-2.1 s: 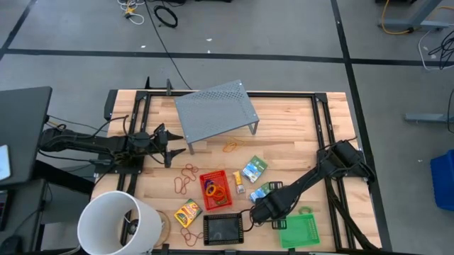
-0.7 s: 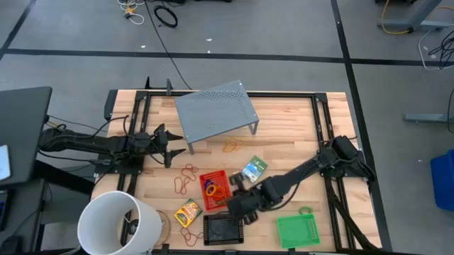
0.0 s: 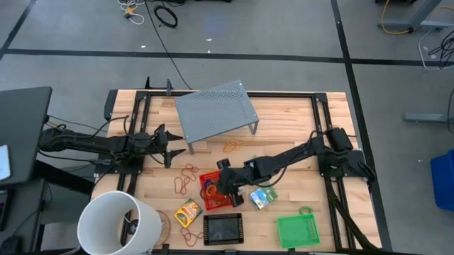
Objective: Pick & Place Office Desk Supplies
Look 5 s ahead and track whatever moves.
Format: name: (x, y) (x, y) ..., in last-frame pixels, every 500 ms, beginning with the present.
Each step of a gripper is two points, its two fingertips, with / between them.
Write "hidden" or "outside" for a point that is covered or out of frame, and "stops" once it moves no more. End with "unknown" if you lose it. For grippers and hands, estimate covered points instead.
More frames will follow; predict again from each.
green hair tie: (305, 210) (305, 210) (305, 210) (305, 210) hidden hidden hidden hidden hidden (221, 185) (219, 184)
robot's right gripper: (218, 190)/(216, 185) (222, 193)/(220, 184) (236, 192)/(235, 183) (281, 190)/(282, 181) (300, 207)/(302, 198) (305, 211)/(307, 202) (303, 206)/(304, 201) (296, 198)/(296, 198) (267, 189)/(267, 189) (225, 185)/(225, 184) (220, 184)/(219, 181)

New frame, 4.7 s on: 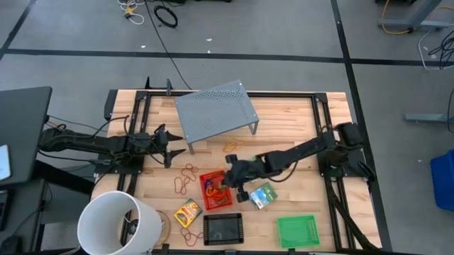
red plastic basket: (216, 190) (216, 190) (216, 190) (216, 190) (216, 190) (215, 187) (214, 184) (216, 180) (221, 174) (225, 163) (222, 144)
green hair tie: (221, 185) (219, 183) (217, 182) (216, 181) (216, 181) (216, 178) (212, 176) (214, 172) (220, 165) (226, 153) (223, 135)
red hair tie: (213, 189) (213, 189) (213, 189) (213, 189) (213, 189) (212, 186) (212, 184) (214, 180) (219, 173) (224, 162) (222, 145)
robot's right gripper: (221, 183)/(221, 183) (220, 188)/(218, 182) (227, 199)/(223, 190) (227, 207)/(223, 198) (227, 209)/(223, 200) (227, 205)/(224, 198) (226, 197)/(226, 197) (228, 191)/(228, 191) (235, 188)/(235, 187) (238, 180)/(238, 179) (236, 158)/(236, 158)

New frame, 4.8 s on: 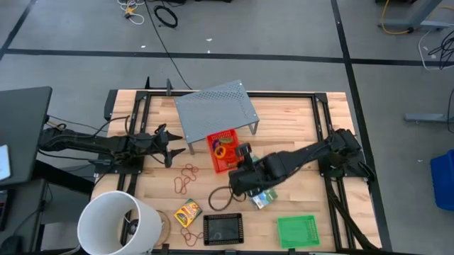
red plastic basket: (224, 151) (218, 134) (216, 119) (225, 109) (234, 102) (235, 102) stops
green hair tie: (226, 141) (220, 126) (216, 113) hidden hidden hidden hidden hidden hidden (237, 94) (237, 94)
red hair tie: (224, 151) (218, 136) (214, 123) hidden hidden hidden hidden hidden hidden (236, 101) (236, 101)
robot's right gripper: (237, 166)/(237, 166) (233, 149)/(233, 148) (228, 130)/(228, 130) (239, 118)/(239, 117) (245, 115)/(245, 114) (247, 115)/(246, 109) (246, 118)/(244, 110) (249, 112)/(248, 105) (249, 112)/(248, 105) (246, 137)/(245, 129) (232, 179)/(232, 172)

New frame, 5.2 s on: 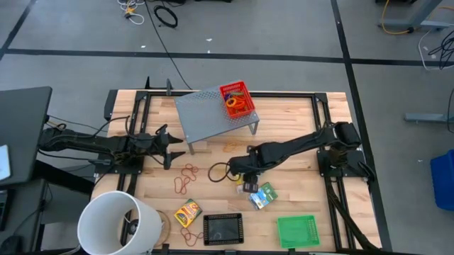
blue and green packet: hidden hidden (254, 169) (256, 165) (257, 162) (254, 166) (253, 175) (255, 184) (254, 199) (249, 214) (246, 220)
robot's right gripper: (246, 177)/(247, 169) (252, 181)/(253, 172) (252, 185)/(252, 177) (253, 175)/(253, 171) (257, 170)/(257, 170) (258, 166)/(258, 166) (256, 174)/(256, 174) (260, 183)/(260, 183) (260, 196)/(260, 196) (252, 213)/(252, 213) (249, 218)/(249, 218)

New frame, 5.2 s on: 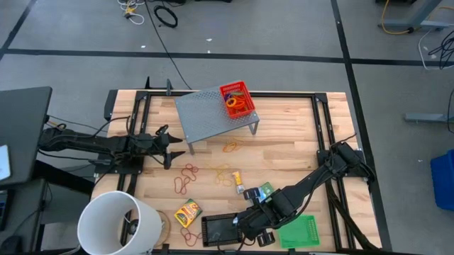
robot's right gripper: (249, 220)/(249, 220) (254, 215)/(254, 215) (256, 215)/(256, 215) (255, 215)/(254, 210) (256, 213)/(255, 203) (253, 221)/(251, 211) (251, 223)/(248, 213) (253, 225)/(250, 216) (249, 221)/(248, 218) (251, 213)/(250, 210) (244, 211)/(242, 209)

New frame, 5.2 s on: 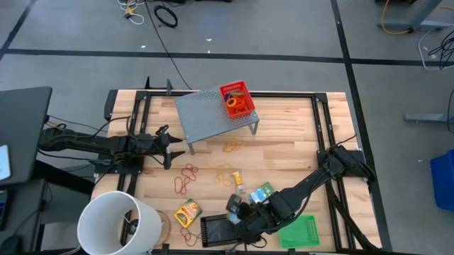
blue and green packet: (238, 219) (237, 229) hidden (237, 229) (236, 229) (235, 229) (234, 229) (234, 229) (234, 229) (234, 229) hidden
robot's right gripper: (241, 217)/(238, 216) (240, 230)/(237, 229) (245, 226)/(242, 226) (242, 227)/(239, 228) (242, 228)/(239, 228) (242, 228)/(236, 229) (242, 226)/(235, 227) (240, 227)/(233, 228) (243, 229)/(235, 229) (246, 224)/(235, 223) (243, 221)/(232, 219)

